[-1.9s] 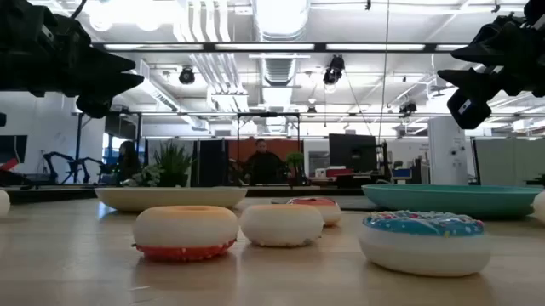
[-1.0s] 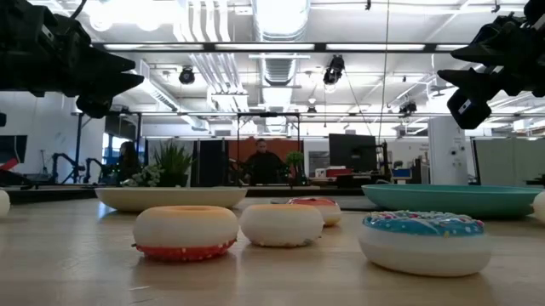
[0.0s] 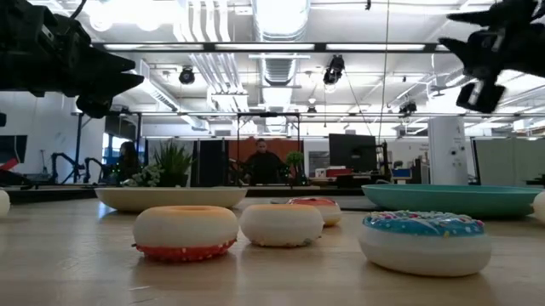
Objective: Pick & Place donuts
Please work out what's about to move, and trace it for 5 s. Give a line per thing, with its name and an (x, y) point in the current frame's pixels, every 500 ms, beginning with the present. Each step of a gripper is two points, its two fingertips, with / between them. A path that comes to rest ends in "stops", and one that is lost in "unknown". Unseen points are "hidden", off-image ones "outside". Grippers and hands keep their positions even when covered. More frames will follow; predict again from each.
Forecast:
large lavender frosted donut: hidden hidden hidden hidden hidden hidden (496, 161) (494, 165) (485, 182) (482, 191) (482, 191)
robot's left gripper: (140, 83)/(134, 73) (140, 84)/(134, 75) (140, 91)/(135, 81) (140, 92)/(135, 83) (140, 92)/(135, 83) (140, 92)/(135, 83) (140, 92)/(135, 83) (140, 93)/(135, 84) (141, 91)/(135, 83) (143, 78)/(137, 65) (142, 78)/(138, 63)
robot's right gripper: (448, 26)/(442, 45) outside outside outside outside outside (485, 184)/(484, 183) (485, 170)/(482, 168) (491, 167)/(485, 165) outside/(543, 132) outside

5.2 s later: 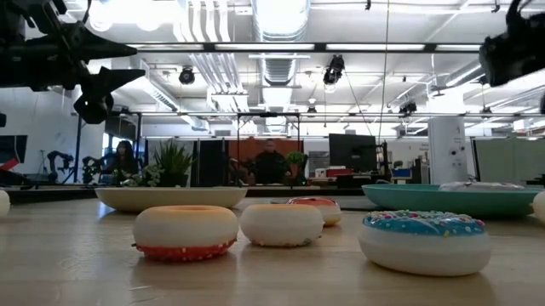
large pink frosted donut: (541, 207) (541, 207) hidden hidden (412, 175) (406, 179) (402, 181) stops
robot's left gripper: (142, 78)/(138, 63) (142, 78)/(138, 63) (142, 78)/(138, 63) (142, 78)/(138, 63) (142, 78)/(138, 62) (143, 60)/(139, 40) (141, 88)/(143, 72) (29, 124)/(21, 119) outside outside outside
robot's right gripper: outside outside outside (412, 162)/(414, 163) (412, 183)/(419, 183) (409, 164)/(424, 165) (417, 143)/(429, 146) (420, 144)/(430, 145) (417, 143)/(427, 144) stops

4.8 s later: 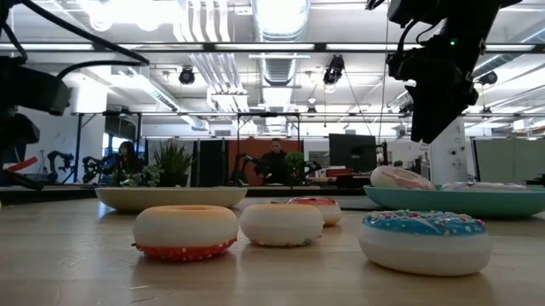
large chocolate striped donut: (0, 204) hidden (45, 183) (250, 122) (395, 141) (433, 178) stops
robot's left gripper: outside outside (10, 161)/(10, 161) (260, 103)/(260, 103) (394, 125)/(394, 125) (395, 170)/(405, 166) (344, 135)/(354, 129) (219, 125)/(221, 112) (0, 165)/outside outside outside
robot's right gripper: (415, 143)/(425, 144) (415, 143)/(425, 144) (401, 117)/(411, 121) (409, 83)/(423, 88) (417, 65)/(432, 73) (427, 70)/(442, 76) (431, 78)/(443, 82) (415, 91)/(418, 97) (400, 118)/(401, 121) (396, 115)/(397, 119) (396, 116)/(398, 119)

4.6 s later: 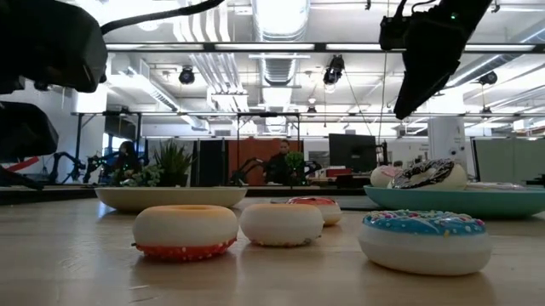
small red frosted donut: (313, 212) (313, 212) (313, 212) (313, 212) (313, 212) (313, 212) (315, 212) (319, 211) (322, 209) (294, 194) (222, 164)
robot's left gripper: outside outside (150, 162)/(151, 162) (131, 161)/(138, 159) (140, 108)/(144, 98) (125, 119)/(131, 106) (97, 111)/(96, 99) (92, 114)/(90, 106) (93, 114)/(93, 105) (82, 111)/(82, 102) (67, 94)/(70, 83)
robot's right gripper: (396, 116)/(397, 119) (396, 116)/(397, 119) (394, 115)/(396, 118) (391, 112)/(396, 116) (358, 104)/(356, 114) (375, 143)/(350, 153) (303, 181)/(295, 184) (319, 201)/(308, 202) (320, 211)/(314, 212) (274, 182)/(274, 183) (217, 178)/(218, 178)

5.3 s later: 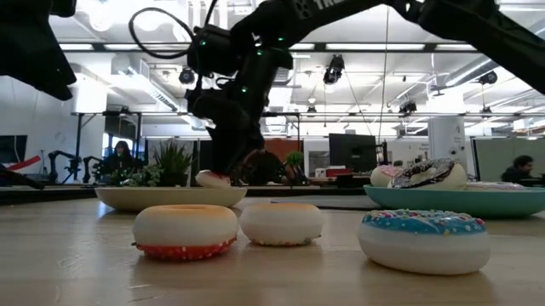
small blue sprinkled donut: (425, 243) (425, 243) (425, 243) (425, 243) (425, 243) (426, 244) (381, 186) (312, 131) (210, 150) (194, 178) (183, 187)
robot's left gripper: (67, 94)/(71, 83) (69, 95)/(74, 85) (71, 101)/(74, 92) (72, 100)/(72, 91) (71, 100)/(72, 90) (68, 103)/(67, 93) (68, 103)/(67, 94) (68, 104)/(67, 95) (66, 104)/(67, 95) (68, 103)/(70, 94) (85, 104)/(89, 95)
robot's right gripper: (212, 181)/(215, 182) (212, 162)/(218, 163) (273, 119)/(268, 125) (403, 130)/(382, 142) (432, 156)/(389, 173) (412, 221)/(377, 227) (420, 246)/(399, 246) (287, 135)/(287, 137) (209, 161)/(210, 161) (198, 175)/(206, 176) (194, 159)/(202, 158)

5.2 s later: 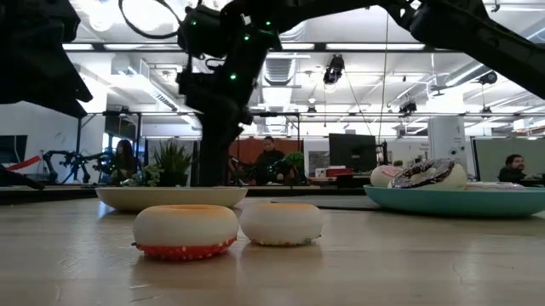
small cream donut with sprinkles: (282, 224) (282, 224) (282, 224) (282, 224) (285, 221) (290, 179) (212, 62) (204, 44) (202, 39) (205, 44) (206, 46)
robot's left gripper: (83, 111)/(88, 99) (87, 106)/(91, 94) (92, 103)/(96, 92) (92, 103)/(96, 91) (92, 103)/(96, 91) (92, 103)/(96, 92) (112, 98)/(117, 82) (162, 67)/(168, 56) (185, 40)/(193, 34) (188, 39)/(204, 34) (198, 58)/(215, 54)
robot's right gripper: (202, 159)/(210, 158) (247, 120)/(237, 125) (370, 115)/(324, 120) (326, 185)/(282, 177) (312, 239)/(278, 223) (295, 163)/(294, 163) (205, 45)/(206, 50) (208, 31)/(208, 36) (202, 31)/(203, 35) (207, 40)/(207, 44) (205, 38)/(206, 42)

